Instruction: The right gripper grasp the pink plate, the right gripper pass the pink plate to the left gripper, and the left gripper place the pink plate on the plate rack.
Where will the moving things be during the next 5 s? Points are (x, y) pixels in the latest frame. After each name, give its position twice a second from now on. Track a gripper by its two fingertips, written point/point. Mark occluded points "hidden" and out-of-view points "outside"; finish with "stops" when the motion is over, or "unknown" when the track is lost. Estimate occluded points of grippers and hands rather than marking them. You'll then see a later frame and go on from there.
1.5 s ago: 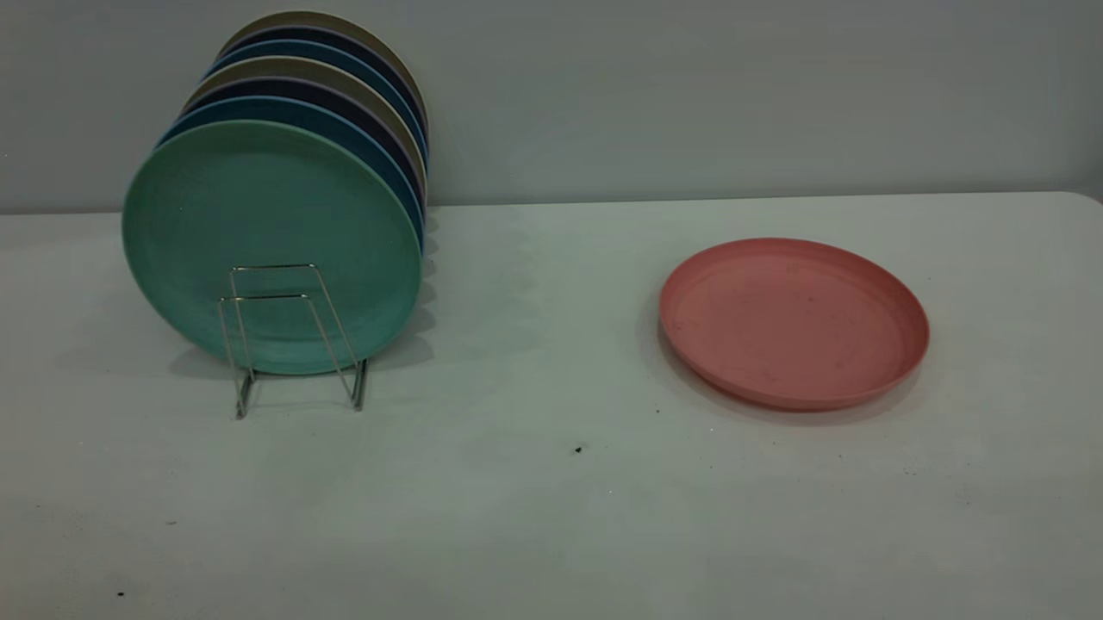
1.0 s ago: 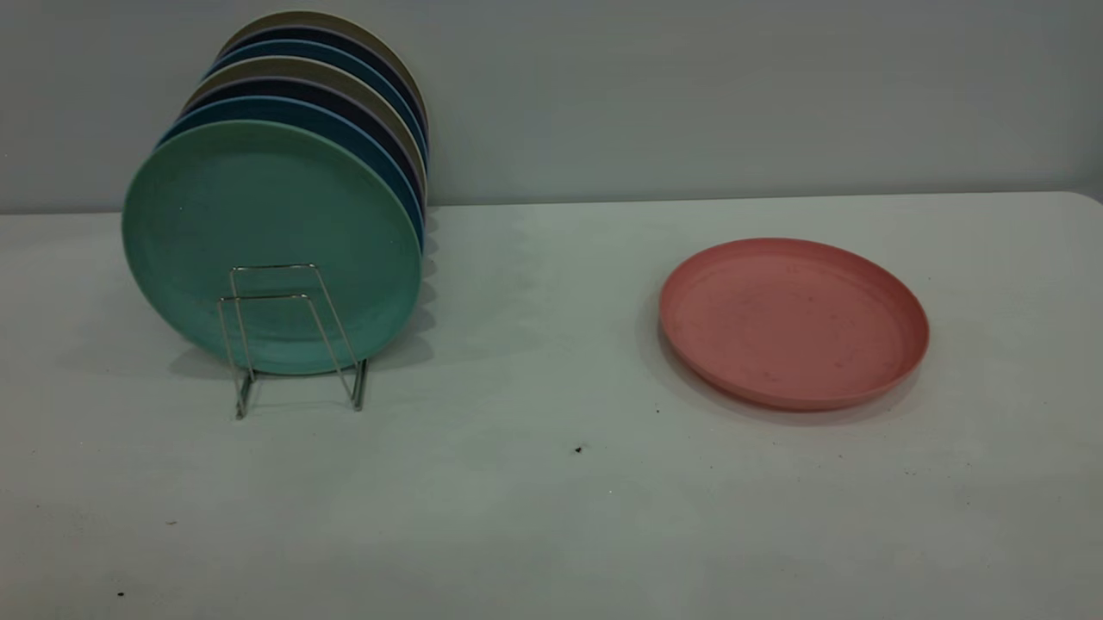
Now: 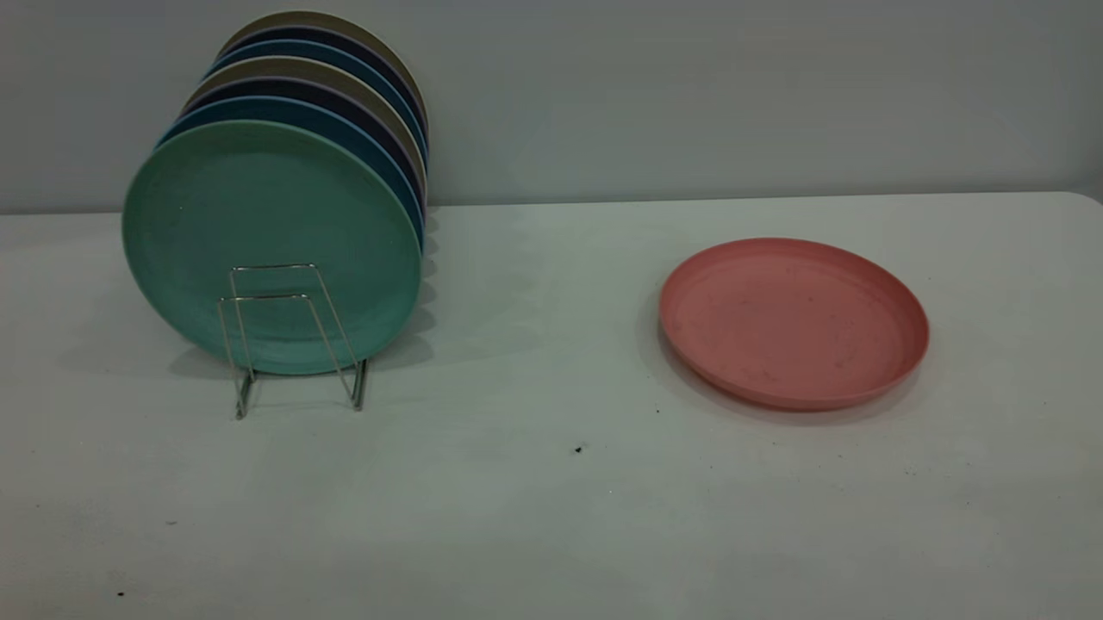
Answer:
pink plate: (794, 324) (794, 324) (794, 324) (794, 324) (794, 324) (794, 324) (782, 324) (766, 324) (725, 310) (638, 281) (551, 241)
robot's left gripper: outside outside outside outside outside outside outside outside (128, 206)/(174, 176) (243, 234)/(280, 198) (268, 203)/(300, 165)
robot's right gripper: outside outside outside (939, 225)/(981, 233) (932, 278)/(967, 289) (910, 304)/(943, 317) (893, 323)/(917, 337) (884, 341)/(885, 342) (842, 315)/(843, 316) (732, 315)/(732, 315) (674, 231)/(674, 232)

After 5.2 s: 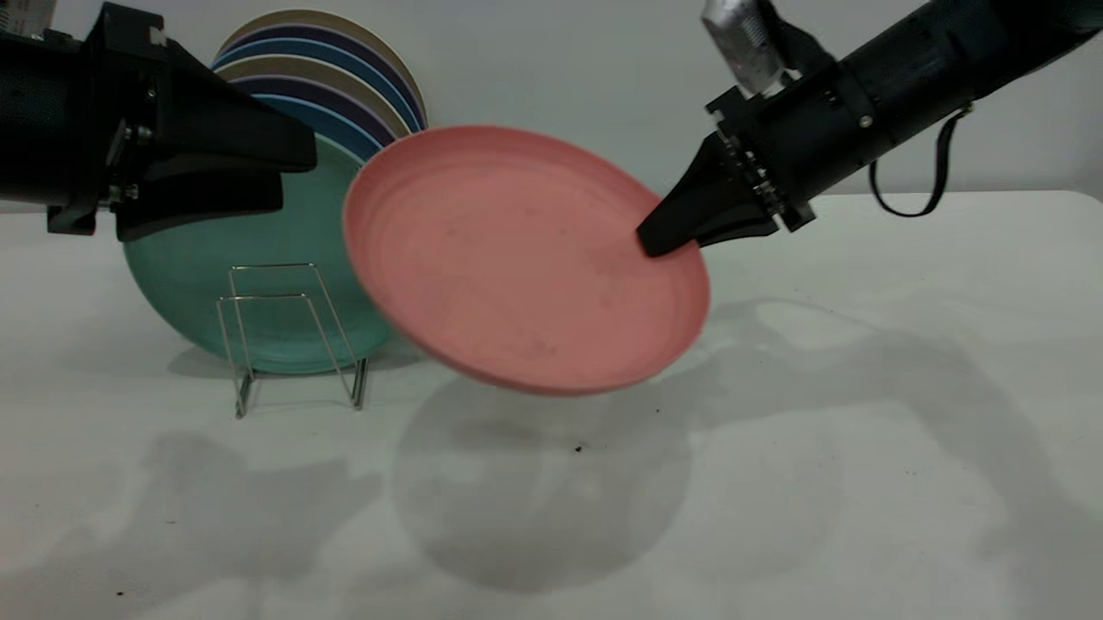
pink plate: (526, 260) (485, 252) (427, 259) (386, 275) (362, 299) (293, 252) (227, 173) (188, 137) (179, 113) (191, 119) (210, 181)
robot's left gripper: (276, 190)/(306, 150) (267, 206)/(300, 165) (279, 259)/(313, 217) (301, 250)/(309, 239) (297, 256)/(306, 249) (265, 175)/(274, 180) (202, 57)/(208, 70) (182, 25)/(183, 42) (178, 20)/(178, 37) (206, 24)/(206, 39) (227, 92)/(227, 106)
robot's right gripper: (651, 240)/(652, 241) (620, 225)/(621, 226) (572, 228)/(573, 229) (537, 236)/(539, 238) (534, 214)/(564, 247) (777, 241)/(813, 276) (831, 301)/(864, 322) (836, 309)/(869, 328) stops

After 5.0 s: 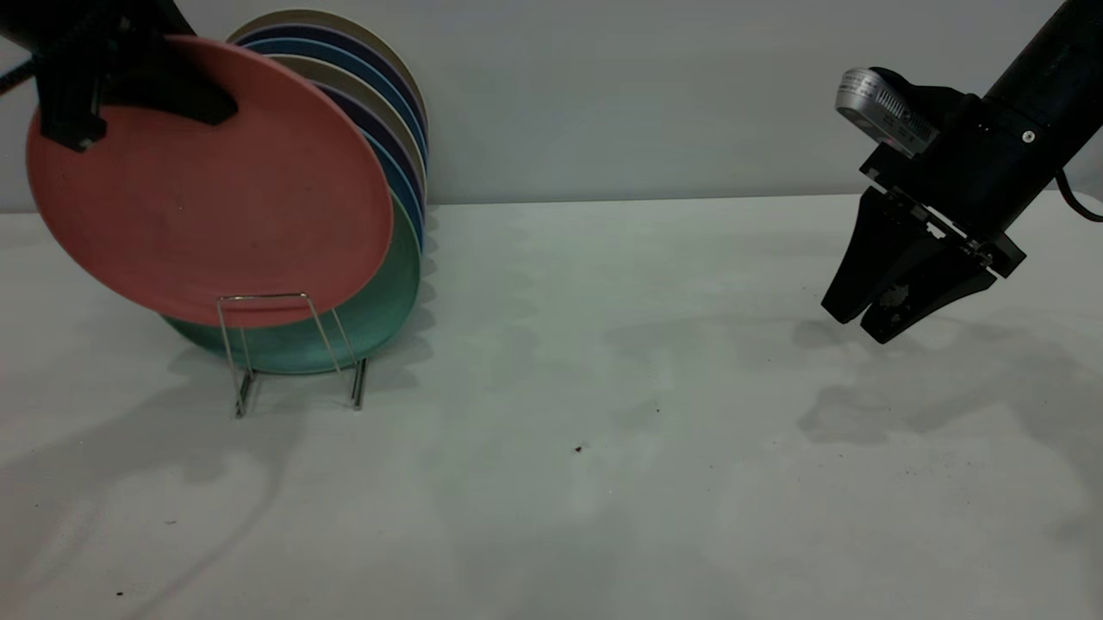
pink plate: (210, 181) (219, 224) (226, 245) (246, 264) (259, 276) stops
robot's left gripper: (227, 92)/(227, 106) (237, 140)/(237, 154) (238, 140)/(237, 163) (236, 115)/(236, 167) (134, 51)/(154, 76) outside outside outside outside outside outside
robot's right gripper: (838, 311)/(872, 330) (839, 311)/(872, 330) (845, 316)/(879, 334) (848, 318)/(882, 336) (865, 301)/(900, 316) outside outside outside outside outside outside

